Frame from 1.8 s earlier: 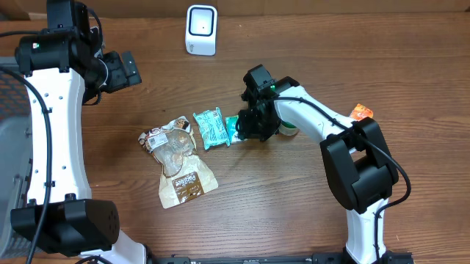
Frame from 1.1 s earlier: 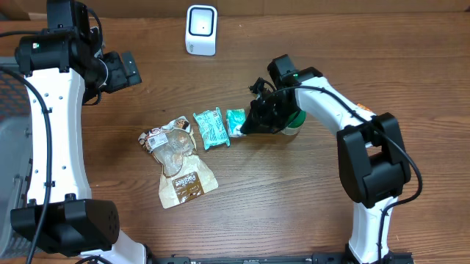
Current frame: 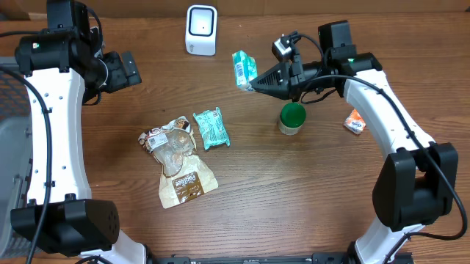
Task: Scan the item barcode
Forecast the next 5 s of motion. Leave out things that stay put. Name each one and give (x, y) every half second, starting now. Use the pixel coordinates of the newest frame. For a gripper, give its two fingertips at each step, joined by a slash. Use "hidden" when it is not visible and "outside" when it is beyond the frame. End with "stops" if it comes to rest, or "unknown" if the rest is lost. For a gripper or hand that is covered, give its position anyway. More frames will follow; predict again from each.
small teal tissue pack: (245, 70) (237, 89) hidden hidden (200, 11) (197, 18) (205, 18) (218, 15) (231, 12) (303, 60) (330, 107)
robot's right gripper: (252, 89)/(252, 89) (243, 99)/(244, 99) outside (208, 2)/(208, 2) (214, 17)/(214, 17) (209, 21)/(209, 21) (199, 22)/(199, 22) (200, 20)/(200, 20) (252, 39)/(252, 39) (333, 81)/(333, 81) (331, 117)/(331, 117)

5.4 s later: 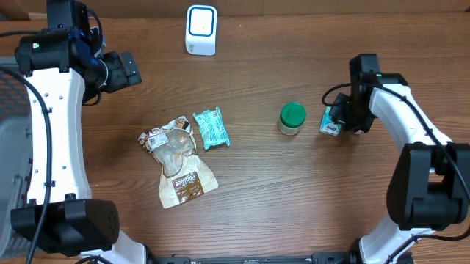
light teal wipes packet: (211, 128) (211, 128) (211, 128) (211, 128) (211, 128) (212, 126) (212, 125) (213, 125) (213, 125) (216, 117) (219, 105)
robot's right gripper: (337, 122)/(343, 125) (327, 88)/(340, 93) (242, 94)/(250, 95) (188, 138)/(195, 138) (191, 145)/(200, 145) (206, 148)/(215, 148) (224, 141)/(237, 141) (227, 106)/(245, 108) (218, 122)/(231, 125) (222, 125)/(222, 125) (227, 91)/(228, 91)

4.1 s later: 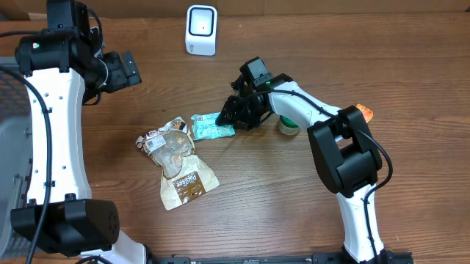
light teal wipes packet: (213, 125) (216, 113) (220, 101) (223, 87) (217, 44) (212, 12) hidden hidden (206, 6) (206, 4) hidden
robot's right gripper: (219, 124)/(226, 126) (223, 124)/(224, 125) (232, 85)/(232, 85) (240, 94)/(240, 94) (244, 68)/(244, 68) (229, 11)/(229, 11) outside (212, 7)/(212, 7) (211, 3)/(211, 3) (208, 12)/(208, 12) (223, 13)/(223, 13)

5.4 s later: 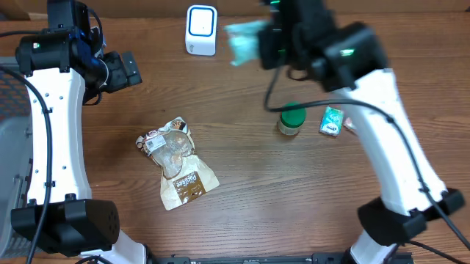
light teal wipes packet: (248, 41) (291, 74) (333, 107) (350, 120) stops
beige and brown snack pouch: (178, 163) (178, 163) (178, 163) (178, 163) (178, 163) (178, 163) (177, 162) (177, 161) (190, 148) (207, 136) (201, 147)
robot's right gripper: (279, 53)/(279, 53) (369, 84)/(369, 84) (357, 115)/(362, 118) (354, 105)/(379, 118) (255, 85)/(277, 84) (193, 146)/(212, 140) (188, 169)/(204, 164) (188, 164)/(196, 163) (209, 151)/(211, 151) (215, 142)/(224, 140) (214, 132)/(234, 132)

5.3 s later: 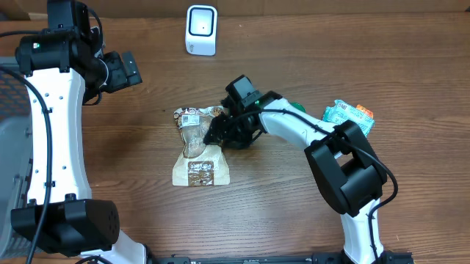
beige and brown snack pouch: (201, 147) (218, 143) (236, 139) (253, 136) (242, 138) (230, 141) (223, 140) (219, 141) stops
robot's left gripper: (99, 93)/(137, 77) (99, 93)/(137, 77) (99, 93)/(137, 77) (99, 93)/(137, 77) (99, 93)/(137, 77) (99, 93)/(137, 77) (99, 93)/(137, 77) (114, 87)/(143, 71) (185, 111)/(185, 111) (200, 134)/(200, 134) (202, 146)/(202, 146)
robot's right gripper: (205, 142)/(222, 145) (197, 142)/(202, 144) (207, 147)/(207, 147) (257, 129)/(257, 129) (258, 136)/(258, 136) (235, 141)/(236, 141) (230, 128)/(230, 128) (221, 137)/(236, 137) (230, 133)/(246, 135) (225, 142)/(240, 144) (214, 142)/(227, 143)

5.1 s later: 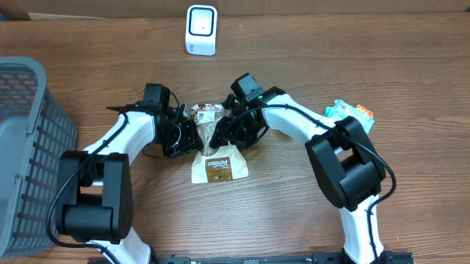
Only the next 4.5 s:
beige and brown snack pouch: (217, 144) (216, 143) (224, 128) (222, 101) (225, 77) (209, 39) (215, 32) (220, 24) (222, 22) (224, 19)
robot's left gripper: (202, 147)/(202, 147) (202, 148)/(202, 148) (164, 117)/(164, 116) (121, 127)/(148, 116) (116, 124)/(147, 112) stops
robot's right gripper: (213, 145)/(225, 146) (217, 145)/(218, 146) (222, 131)/(222, 131) (227, 120)/(227, 120) (227, 97)/(227, 97) (215, 44)/(215, 44) (225, 20)/(226, 19) (229, 28)/(229, 28) (232, 23)/(232, 23) (236, 20)/(236, 20)

